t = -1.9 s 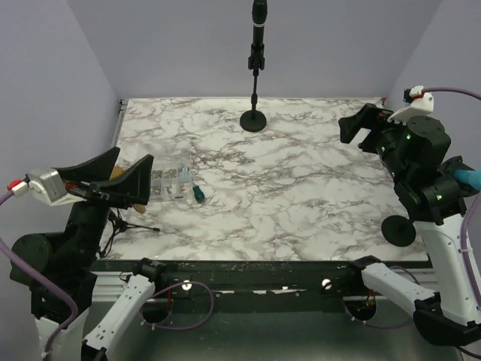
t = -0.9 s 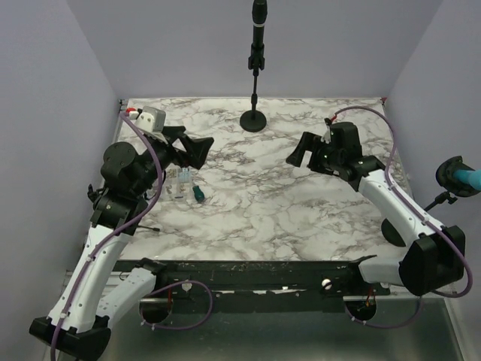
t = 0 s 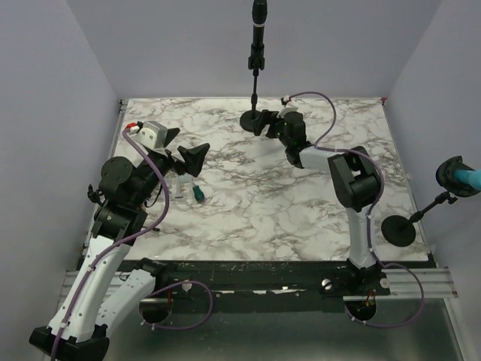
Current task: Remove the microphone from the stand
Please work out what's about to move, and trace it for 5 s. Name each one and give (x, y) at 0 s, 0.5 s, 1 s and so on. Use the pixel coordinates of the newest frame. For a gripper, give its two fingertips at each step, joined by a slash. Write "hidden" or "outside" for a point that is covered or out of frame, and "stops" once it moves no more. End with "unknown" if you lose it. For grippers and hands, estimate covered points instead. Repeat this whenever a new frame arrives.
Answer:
black handheld microphone: (259, 28) (259, 28) (260, 28) (266, 32) (271, 52) (269, 81) (260, 108) (256, 115) stops
black round-base microphone stand with clip: (254, 95) (254, 95) (255, 95) (260, 99) (264, 119) (261, 146) (253, 170) (251, 175) stops
robot's left gripper: (179, 128)/(207, 142) (178, 127)/(207, 140) (179, 126)/(208, 139) (182, 127)/(210, 139) (182, 127)/(210, 139) (186, 128)/(213, 140) (193, 131)/(219, 143) (196, 132)/(220, 144) (196, 132)/(221, 144) (199, 133)/(223, 145) (202, 135)/(226, 148)
robot's right gripper: (253, 122)/(273, 121) (245, 97)/(264, 95) (247, 100)/(260, 98) (251, 102)/(257, 100) (256, 124)/(262, 121) (250, 156)/(256, 153) (241, 178)/(248, 176) (241, 186)/(258, 181) (252, 188)/(276, 182) (283, 174)/(310, 176) (279, 137)/(307, 130)

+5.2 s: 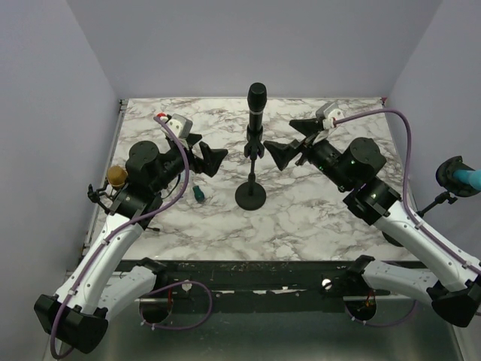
black handheld microphone: (256, 114) (256, 114) (256, 114) (261, 111) (265, 109) (267, 107) (269, 106) (270, 106) (272, 103) (300, 83) (328, 88)
robot's left gripper: (202, 135)/(226, 149) (202, 135)/(227, 150) (204, 135)/(228, 151) (210, 137)/(233, 155) (224, 145)/(245, 160) (238, 142)/(266, 156) (239, 128)/(270, 139) (244, 133)/(271, 143) (256, 139)/(264, 143) (251, 141)/(262, 146) (246, 142)/(260, 146)
robot's right gripper: (265, 141)/(290, 121) (254, 126)/(272, 102) (248, 124)/(256, 107) (251, 120)/(256, 111) (259, 111)/(267, 104) (259, 111)/(267, 105) (260, 115)/(268, 109) (259, 116)/(267, 110) (260, 114)/(268, 108) (279, 86)/(288, 79) (313, 97)/(325, 98)

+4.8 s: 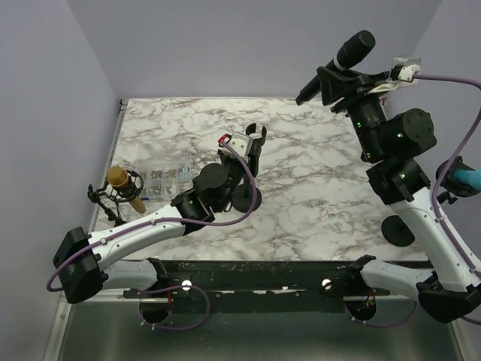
black handheld microphone: (338, 65) (313, 123) (309, 144) (326, 142) (339, 141) (343, 141) (343, 141) (343, 141) (343, 141) hidden (343, 141)
robot's left gripper: (246, 143)/(259, 147) (241, 148)/(266, 157) (231, 147)/(258, 161) (206, 126)/(237, 144) (202, 141)/(231, 159) (195, 137)/(225, 154) (193, 137)/(224, 154) (192, 137)/(223, 154) (192, 136)/(223, 153) (181, 112)/(216, 127) (186, 128)/(217, 143)
robot's right gripper: (320, 67)/(332, 65) (301, 132)/(312, 132) (306, 138)/(316, 139) (329, 136)/(337, 142) (338, 136)/(344, 142) (341, 138)/(346, 145) (336, 132)/(347, 146) (335, 138)/(352, 153) (308, 148)/(330, 160) (286, 143)/(300, 150) (261, 146)/(268, 157)

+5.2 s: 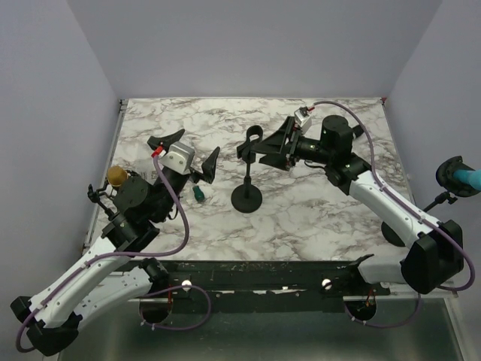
black round-base microphone stand with clip: (248, 175) (248, 175) (247, 172) (247, 173) (247, 178) (244, 167) (240, 148) (243, 112) (243, 102) stops
robot's right gripper: (253, 149)/(259, 161) (246, 150)/(251, 160) (246, 148)/(249, 155) (248, 151)/(250, 157) (246, 167)/(248, 174) (244, 164)/(246, 170) (238, 128)/(240, 135) (243, 89)/(245, 96) (243, 82)/(246, 95) (255, 106)/(265, 120) (227, 171)/(240, 170)

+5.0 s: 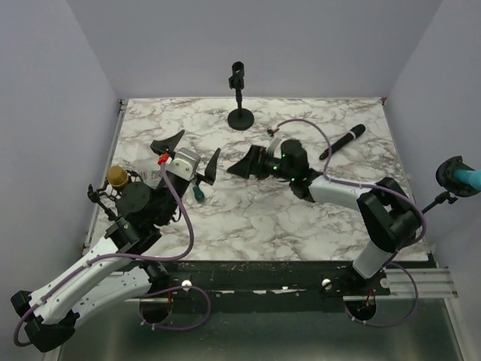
gold microphone: (125, 189) (125, 189) hidden hidden (148, 183) (171, 185) (196, 185) (235, 176) (258, 164) (263, 170) (263, 171)
black tripod stand with shock mount: (119, 206) (119, 206) (119, 206) (121, 205) (135, 203) (155, 207) (187, 212) (223, 204) (244, 193) (248, 193) (248, 193)
robot's left gripper: (186, 131)/(218, 147) (169, 130)/(204, 145) (134, 131)/(174, 139) (114, 134)/(154, 137) (104, 140)/(144, 140) (97, 143)/(137, 141) (100, 142)/(140, 140) (111, 139)/(150, 138) (120, 137)/(158, 139) (124, 136)/(161, 138) (132, 135)/(168, 138)
robot's right gripper: (228, 170)/(241, 170) (161, 216)/(171, 195) (134, 206)/(144, 185) (125, 210)/(132, 194) (140, 206)/(145, 198) (164, 207)/(170, 198) (190, 206)/(196, 198) (229, 189)/(238, 183) (253, 175)/(263, 171) (248, 187)/(269, 176) (273, 185)/(297, 176)

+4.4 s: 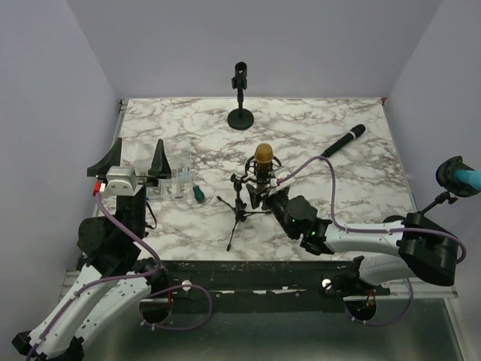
gold microphone: (263, 169) (263, 171) (262, 173) (261, 174) (261, 173) (263, 167) (267, 142) (303, 111) hidden hidden hidden
robot's left gripper: (122, 137)/(159, 138) (131, 135)/(168, 139) (138, 133)/(174, 138) (151, 133)/(187, 141) (154, 133)/(189, 142) (157, 133)/(192, 143) (158, 133)/(193, 143) (158, 133)/(193, 143) (160, 134)/(195, 144) stops
robot's right gripper: (247, 183)/(265, 175) (268, 188)/(291, 179) (263, 157)/(290, 148) (249, 159)/(269, 152) (250, 157)/(273, 150) (254, 158)/(271, 153) (255, 128)/(274, 123) (299, 96)/(320, 92) (322, 104)/(341, 106) (300, 160)/(314, 159) (290, 171)/(303, 171)

